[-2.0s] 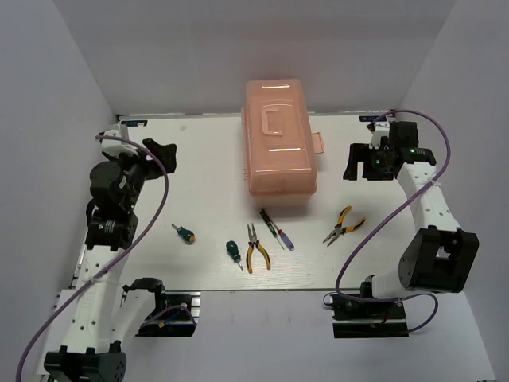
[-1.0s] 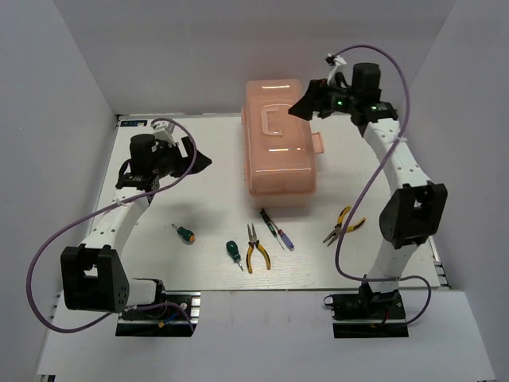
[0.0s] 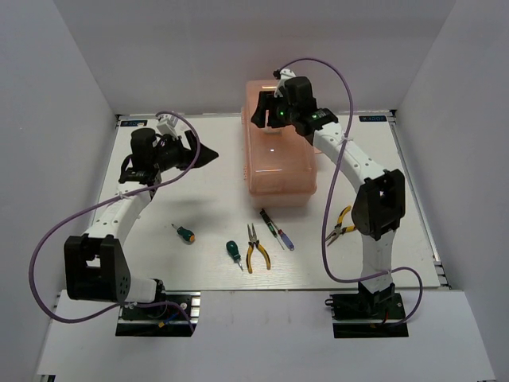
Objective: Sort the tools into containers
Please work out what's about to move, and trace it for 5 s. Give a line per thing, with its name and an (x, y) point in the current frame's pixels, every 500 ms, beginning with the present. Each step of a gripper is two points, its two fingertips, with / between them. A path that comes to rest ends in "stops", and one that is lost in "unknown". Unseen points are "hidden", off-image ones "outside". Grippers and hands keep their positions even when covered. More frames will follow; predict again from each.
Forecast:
pink plastic toolbox: (280, 143) (280, 143) (280, 143) (280, 143) (280, 143) (280, 143) (280, 143) (279, 143) (279, 143) (278, 134) (258, 138)
robot's left gripper: (203, 156)/(217, 154) (206, 143)/(219, 142) (221, 120)/(232, 120) (246, 111)/(255, 108) (261, 109)/(270, 105) (262, 109)/(271, 103) (270, 116)/(278, 113) (274, 120)/(277, 119) (275, 119)/(278, 118) (251, 103)/(253, 102) (192, 132)/(196, 130)
robot's right gripper: (252, 120)/(268, 118) (252, 123)/(268, 123) (255, 120)/(267, 122) (257, 119)/(267, 122) (259, 119)/(268, 122) (279, 121)/(293, 123) (325, 129)/(341, 132) (313, 137)/(325, 142) (321, 144)/(321, 144) (327, 137)/(327, 137) (327, 138)/(327, 138)

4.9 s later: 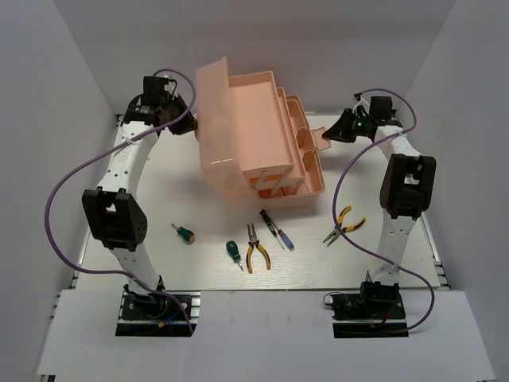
yellow-handled pliers: (344, 226) (344, 226) (344, 226) (344, 226) (346, 217) (351, 196) (350, 165) (312, 146) (303, 176) (301, 185) hidden
yellow-handled long-nose pliers: (256, 249) (256, 249) (256, 249) (256, 249) (256, 249) (256, 249) (256, 249) (256, 249) (256, 249) (270, 249) (307, 210)
robot's left gripper: (195, 126)/(197, 125) (160, 117)/(177, 106) (178, 155)/(178, 155) (191, 205)/(204, 204) (201, 220)/(213, 219) (226, 236)/(239, 237) (246, 235)/(260, 241) (243, 240)/(257, 248) (243, 244)/(257, 252) (254, 249)/(256, 251) (307, 206)/(310, 208)
robot's right gripper: (326, 136)/(326, 136) (331, 137)/(337, 142) (356, 149)/(356, 149) (347, 219)/(362, 214) (352, 238)/(355, 223) (354, 235)/(354, 235) (359, 176)/(359, 175) (311, 151)/(311, 151) (301, 142)/(304, 152) (320, 135)/(322, 148) (348, 161)/(348, 161)

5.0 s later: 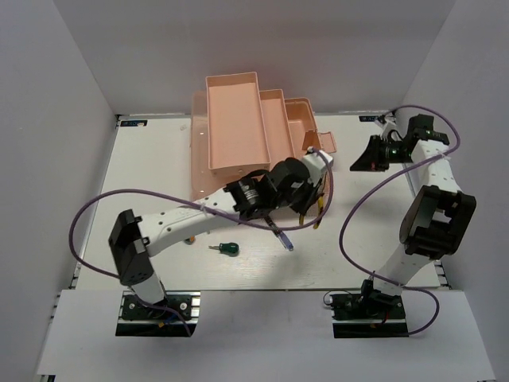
yellow-handled long-nose pliers: (312, 204) (314, 170) (310, 158) (301, 164) stops
blue-handled screwdriver: (281, 234) (281, 234) (281, 234) (280, 234) (279, 235) (279, 236) (278, 236) (282, 234) (289, 220) (298, 199) (299, 146)
thin black-green screwdriver: (273, 226) (273, 226) (273, 226) (273, 226) (273, 226) (272, 227) (272, 227) (268, 228) (264, 235) (260, 243) (261, 243)
robot's left gripper: (312, 196)/(314, 198) (313, 152)/(316, 153) (309, 140)/(324, 146) (257, 158)/(265, 161) (207, 230)/(222, 232) (211, 230)/(226, 232) (217, 229)/(231, 231) (221, 229)/(235, 231) (244, 229)/(259, 233) (248, 239)/(266, 241) (247, 244)/(265, 242)
robot's right gripper: (350, 168)/(350, 168) (358, 182)/(358, 182) (342, 189)/(346, 186) (301, 228)/(303, 220) (289, 238)/(294, 229) (282, 236)/(289, 228) (276, 236)/(282, 229) (280, 238)/(286, 231) (294, 238)/(296, 236) (308, 214)/(310, 211) (305, 158)/(308, 157)

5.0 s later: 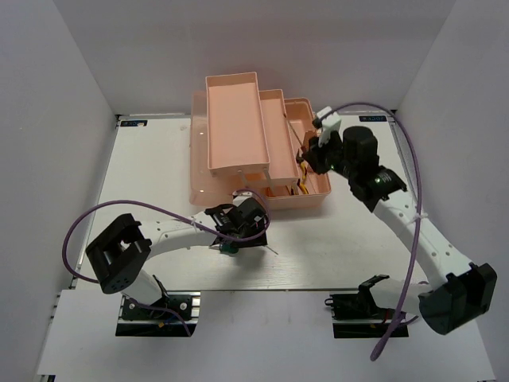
blue-handled screwdriver: (299, 139) (276, 149) (261, 153) stops
thin black-green screwdriver: (261, 243) (263, 242) (264, 239) (262, 238) (262, 238) (255, 250) hidden hidden hidden (265, 146) (265, 146)
robot's left gripper: (247, 244)/(265, 242) (249, 241)/(266, 236) (255, 235)/(265, 232) (259, 236)/(264, 234) (260, 236)/(262, 236) (253, 249)/(255, 250) (275, 177)/(277, 178) (267, 140)/(269, 140) (268, 125)/(268, 125) (168, 219)/(188, 211) (166, 255)/(188, 243)
robot's right gripper: (304, 154)/(307, 152) (275, 142)/(279, 142) (276, 150)/(289, 148) (286, 152)/(298, 152) (291, 154)/(304, 155) (297, 157)/(309, 158) (309, 166)/(311, 166) (313, 184)/(321, 180) (296, 215)/(296, 213) (262, 270)/(258, 248) (234, 255)/(236, 233)

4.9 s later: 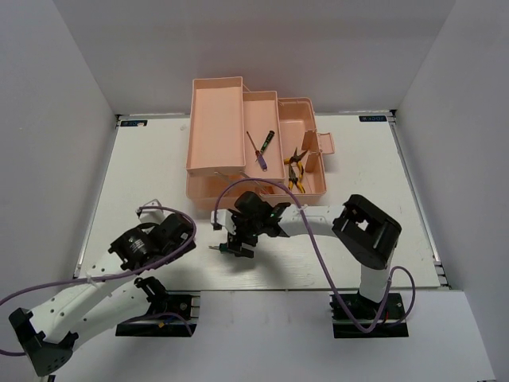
stubby green screwdriver: (227, 248) (227, 248) (256, 225) (226, 138) (218, 140) (228, 134) (231, 131) stops
stubby green screwdriver with orange cap: hidden hidden hidden (185, 233) (186, 233) (184, 234) (174, 227) hidden (212, 135) stops
robot's left gripper: (166, 254)/(188, 243) (173, 261)/(192, 246) (183, 247)/(202, 231) (173, 233)/(192, 218) (174, 234)/(192, 221) (177, 237)/(188, 230) (169, 234)/(177, 226) (178, 162)/(187, 155) (200, 132)/(215, 125) (180, 132)/(182, 131) (151, 219)/(168, 205)
robot's right gripper: (235, 255)/(237, 233) (234, 251)/(235, 243) (264, 232)/(265, 221) (229, 145)/(234, 135) (215, 142)/(226, 128) (236, 136)/(250, 122) (264, 142)/(275, 133) (288, 154)/(288, 154) (283, 176)/(291, 164) (258, 205)/(257, 200) (222, 221)/(216, 207)

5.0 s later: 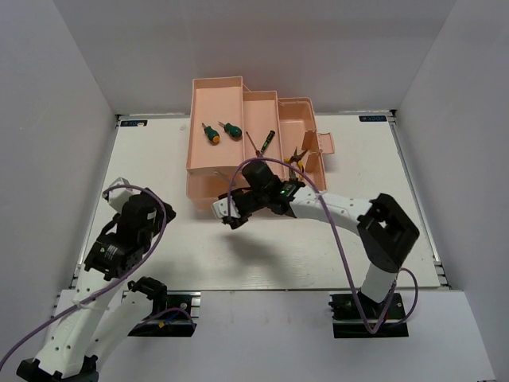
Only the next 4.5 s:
pink plastic toolbox: (255, 146) (255, 146) (255, 146) (259, 143) (264, 140) (265, 141) (266, 140) (279, 136) (291, 135) (300, 142)
yellow-handled pliers: (295, 180) (295, 180) (295, 180) (295, 175) hidden hidden (304, 187) (305, 187) hidden hidden
blue-handled screwdriver: (258, 154) (258, 154) (258, 152) (263, 148) (278, 142) hidden hidden hidden hidden hidden
thin black-green screwdriver: (265, 146) (265, 146) (266, 144) (269, 141) (281, 134) hidden hidden hidden hidden hidden
stubby green screwdriver: (231, 131) (231, 129) (231, 127) (236, 123) (257, 113) (273, 120) (279, 121) (293, 125) (308, 132) (312, 134)
stubby green screwdriver with orange cap: (211, 134) (210, 132) (210, 131) (215, 127) (235, 119) (251, 127) (259, 128) (271, 131) (283, 139) (283, 142)
robot's left gripper: (151, 219)/(168, 205) (152, 232)/(167, 217) (157, 235)/(173, 219) (187, 243)/(199, 229) (209, 228)/(212, 223) (216, 179)/(220, 169) (217, 172)/(222, 162) (224, 138)/(231, 130) (261, 121)/(265, 116) (230, 127)/(244, 121)
robot's right gripper: (222, 221)/(216, 207) (211, 203)/(208, 191) (213, 200)/(212, 196) (218, 194)/(218, 194) (230, 178)/(230, 178) (241, 186)/(241, 186) (258, 153)/(258, 153) (348, 143)/(348, 143) (335, 169)/(335, 169) (341, 167)/(362, 165)

